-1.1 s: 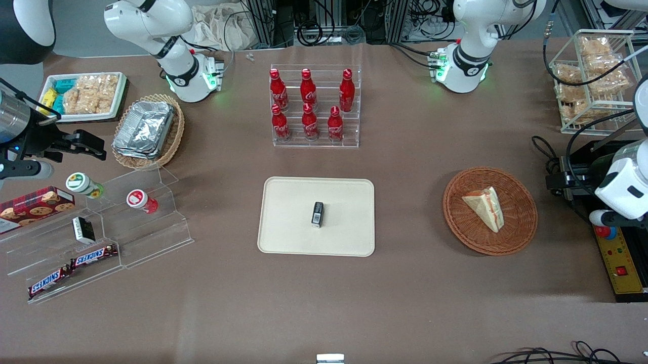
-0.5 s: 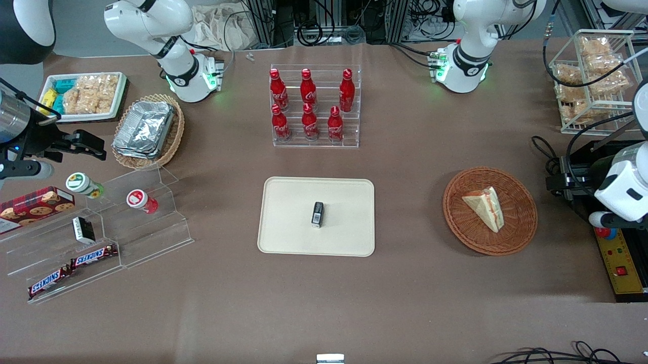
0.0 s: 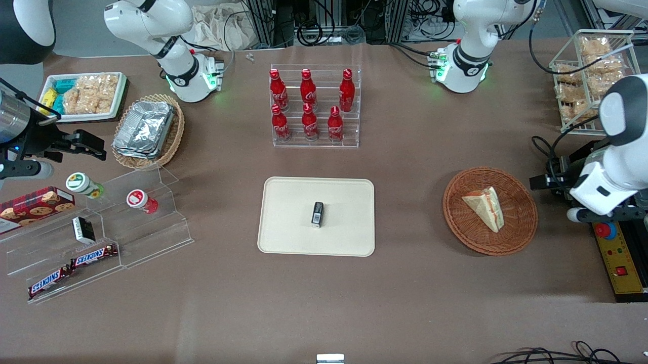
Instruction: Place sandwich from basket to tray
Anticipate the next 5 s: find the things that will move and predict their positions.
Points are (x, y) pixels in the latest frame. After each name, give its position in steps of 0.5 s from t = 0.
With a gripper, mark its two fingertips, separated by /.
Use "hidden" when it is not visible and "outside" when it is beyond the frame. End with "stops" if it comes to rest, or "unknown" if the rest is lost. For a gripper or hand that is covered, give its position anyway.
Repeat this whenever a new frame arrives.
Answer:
triangular wrapped sandwich: (486, 207) (486, 207) (486, 207) (486, 207) (486, 206) (499, 199) (499, 190) (455, 191) (428, 194) hidden hidden
gripper: (533, 188)/(569, 185) (505, 198)/(534, 191) (491, 210)/(516, 200) (479, 215)/(502, 203) (479, 213)/(492, 205) (497, 198)/(503, 195) (508, 187)/(513, 185) (456, 181)/(462, 179) (396, 193)/(401, 193) (362, 216)/(367, 216) (359, 217)/(366, 216)

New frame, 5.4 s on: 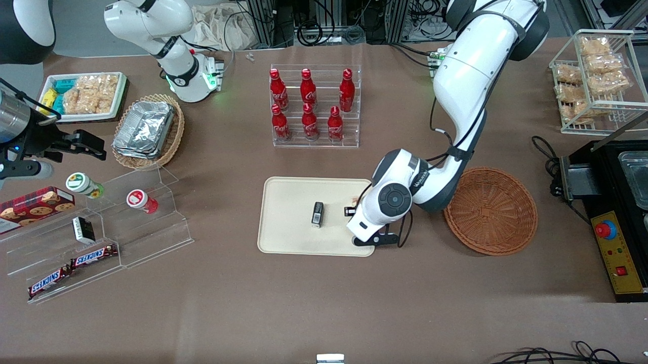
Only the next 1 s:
gripper: (353, 217)/(373, 215) (376, 212)/(406, 211) (458, 203)/(492, 202)

